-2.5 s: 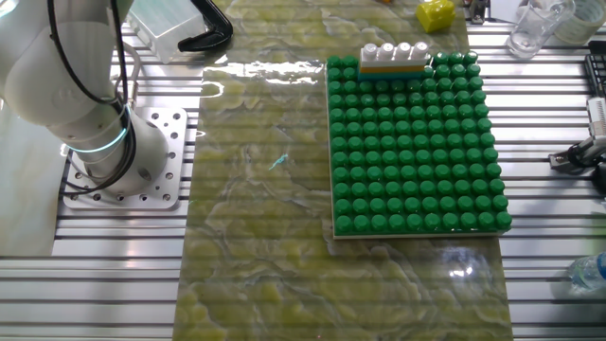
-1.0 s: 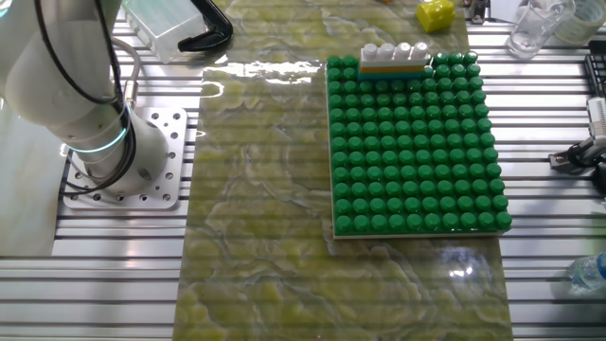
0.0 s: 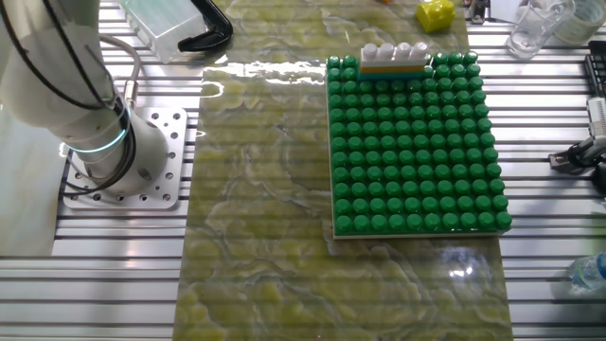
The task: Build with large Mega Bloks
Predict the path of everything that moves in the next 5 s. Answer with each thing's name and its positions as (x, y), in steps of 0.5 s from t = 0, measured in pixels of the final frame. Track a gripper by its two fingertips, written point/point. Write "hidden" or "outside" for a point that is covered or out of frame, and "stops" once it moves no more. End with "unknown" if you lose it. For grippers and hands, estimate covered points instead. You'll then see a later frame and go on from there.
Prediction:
orange four-stud block: hidden (381, 3) (377, 8) (374, 14) (371, 20) stops
gripper: outside outside/(385, 4) (369, 9)/(374, 17) (376, 9)/(380, 16) (370, 12)/(374, 19) (370, 8)/(377, 21) (373, 10)/(381, 24) stops

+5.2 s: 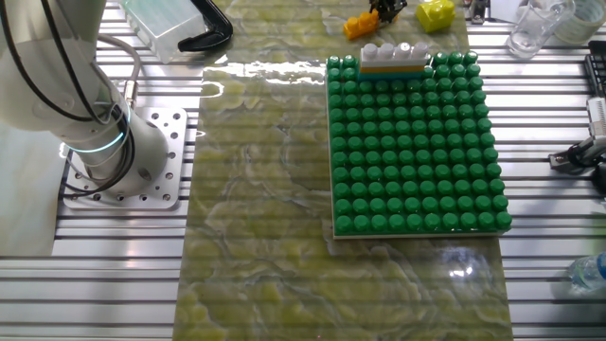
orange four-stud block: (369, 22) (371, 15) (373, 7) (376, 0) (379, 0) (379, 0) (383, 0) (396, 4) (403, 6) (405, 7) (420, 15)
gripper: (373, 14)/(380, 27) (373, 14)/(380, 27) outside/(389, 2) outside outside outside outside/(401, 4) outside/(409, 10) outside/(411, 10) (417, 3)/(420, 14) (432, 15)/(435, 26)

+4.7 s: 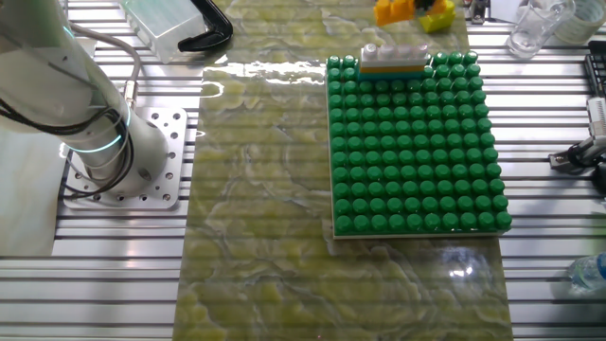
orange four-stud block: (409, 9) (427, 20) (420, 28) (414, 35) (405, 41) (403, 42) (401, 43) (399, 43) (396, 45) stops
gripper: (417, 3)/(420, 14) (432, 15)/(435, 26) (421, 26)/(424, 38) (421, 31)/(423, 43) (411, 36)/(413, 48) (410, 37)/(412, 48) (407, 38)/(409, 50) (405, 39)/(407, 51) (402, 40)/(404, 52) stops

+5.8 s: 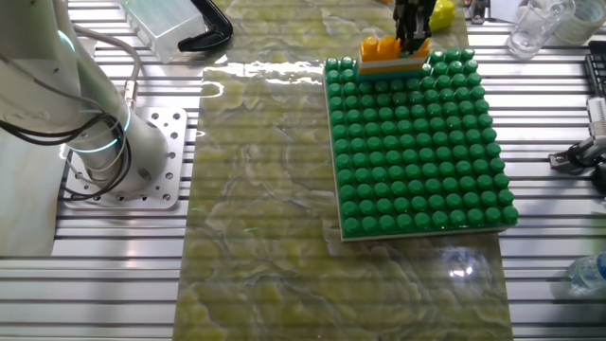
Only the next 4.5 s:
gripper: (401, 43)/(404, 54) (404, 42)/(407, 53) (405, 41)/(407, 53) (407, 33)/(412, 49) (407, 11)/(414, 35) (390, 24)/(393, 35) (395, 38)/(395, 38) (395, 39)/(395, 39) (397, 39)/(397, 39) (396, 12)/(396, 12)

